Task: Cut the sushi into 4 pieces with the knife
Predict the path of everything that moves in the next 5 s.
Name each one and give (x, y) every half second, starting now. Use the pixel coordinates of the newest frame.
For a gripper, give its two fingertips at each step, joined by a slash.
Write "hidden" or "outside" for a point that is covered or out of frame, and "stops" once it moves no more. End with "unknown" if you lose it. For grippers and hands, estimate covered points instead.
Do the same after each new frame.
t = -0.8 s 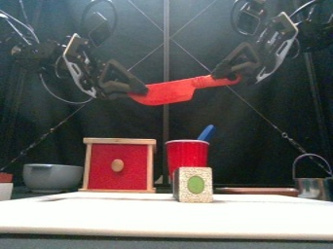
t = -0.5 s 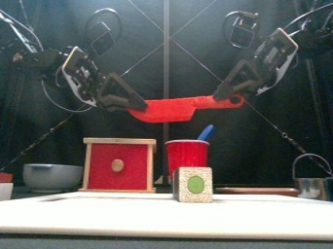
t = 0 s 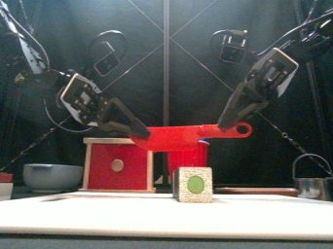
red plastic knife: (185, 137) (186, 149) (190, 152) (194, 155) (197, 161) (199, 171) (201, 181) (199, 179) (197, 161) (201, 143) (206, 151)
robot's left gripper: (133, 136)/(131, 135) (129, 146)/(126, 145) (135, 144)/(133, 143) (139, 154)/(137, 153) (138, 162)/(135, 162) (136, 173)/(133, 173) (137, 181)/(134, 182) (139, 181)/(138, 181) (144, 154)/(142, 153) (138, 140)/(136, 139) (140, 153)/(137, 153)
robot's right gripper: (216, 120)/(216, 120) (217, 131)/(217, 132) (220, 138)/(220, 139) (222, 139)/(221, 139) (222, 138)/(221, 139) (223, 142)/(222, 143) (227, 165)/(226, 165) (222, 167)/(221, 167) (219, 148)/(218, 149) (230, 122)/(229, 123) (234, 135)/(233, 136)

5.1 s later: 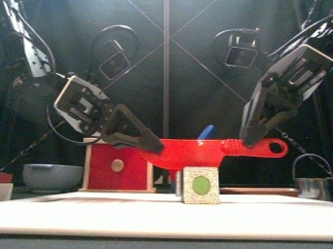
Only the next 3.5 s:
red plastic knife: (207, 153) (205, 172) (206, 181) (202, 175) (204, 152) (206, 149) (207, 166) (209, 179)
robot's left gripper: (140, 154)/(137, 153) (136, 172)/(133, 172) (135, 188)/(133, 188) (141, 175)/(139, 175) (139, 136)/(136, 134) (136, 152)/(132, 151) (132, 159)/(129, 158) (128, 191)/(124, 191)
robot's right gripper: (235, 137)/(233, 138) (234, 156)/(233, 156) (233, 166)/(232, 167) (225, 157)/(224, 158) (232, 129)/(231, 130) (234, 135)/(233, 136) (236, 140)/(235, 141) (241, 165)/(239, 166)

